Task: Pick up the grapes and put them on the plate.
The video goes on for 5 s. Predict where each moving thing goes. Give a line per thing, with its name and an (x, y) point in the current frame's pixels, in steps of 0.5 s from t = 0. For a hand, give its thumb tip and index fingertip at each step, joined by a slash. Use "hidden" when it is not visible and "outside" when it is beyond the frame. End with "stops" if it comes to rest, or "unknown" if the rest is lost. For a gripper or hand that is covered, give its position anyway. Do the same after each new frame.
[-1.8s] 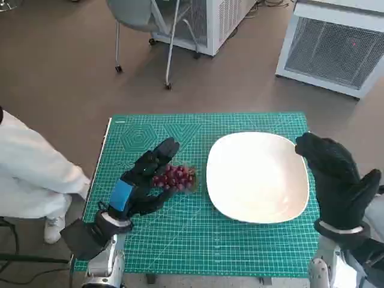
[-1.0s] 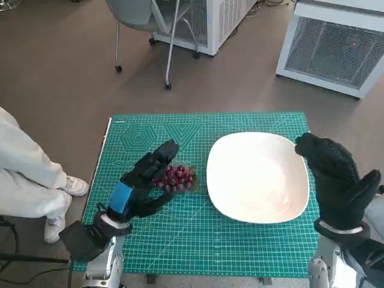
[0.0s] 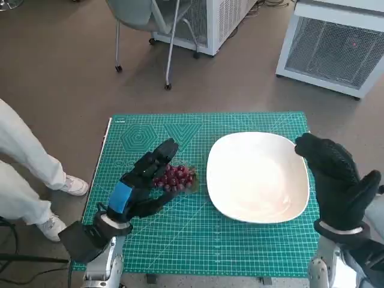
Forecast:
left robot hand: (174, 193)/(177, 145) (179, 192)/(178, 142) (171, 199)/(177, 144) (170, 196)/(184, 148) (168, 194)/(185, 150) (168, 190)/(186, 152) (169, 188)/(187, 152) (169, 186)/(188, 154) (170, 183)/(189, 156) (170, 181)/(188, 157) (170, 180)/(186, 157)

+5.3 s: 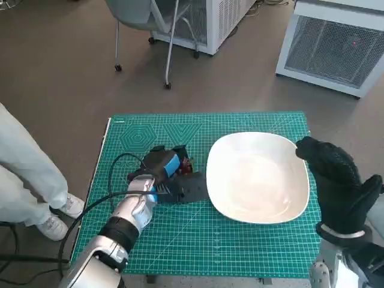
bunch of red grapes: (163, 170) (163, 163) (163, 152) (162, 145) (166, 149) (196, 150) (238, 151) (250, 153) (248, 155) (251, 170) (259, 180)
left robot hand: (170, 179)/(186, 157) (171, 172)/(188, 150) (170, 163)/(190, 135) (171, 158)/(192, 128) (174, 161)/(196, 131) (203, 162)/(226, 131) (243, 161)/(268, 131) (253, 162)/(280, 136) (249, 164)/(277, 139) (247, 175)/(281, 143) (248, 181)/(282, 139)
right robot hand: (379, 176)/(298, 152) (379, 175)/(298, 151) (378, 173)/(297, 148) (378, 173)/(297, 148) (378, 173)/(297, 148) (380, 174)/(299, 149) (383, 178)/(302, 151) (383, 182)/(307, 153) (383, 183)/(310, 153) stops

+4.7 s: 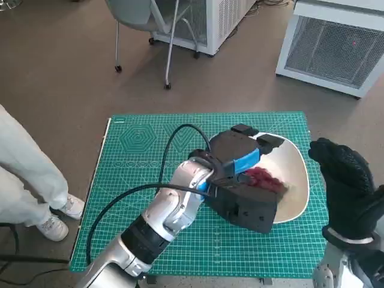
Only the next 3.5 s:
left robot hand: (247, 179)/(283, 141) (248, 182)/(282, 137) (223, 173)/(246, 130) (198, 163)/(210, 123) (173, 153)/(174, 115) (172, 161)/(175, 122) (171, 170)/(175, 130) (170, 178)/(176, 137)

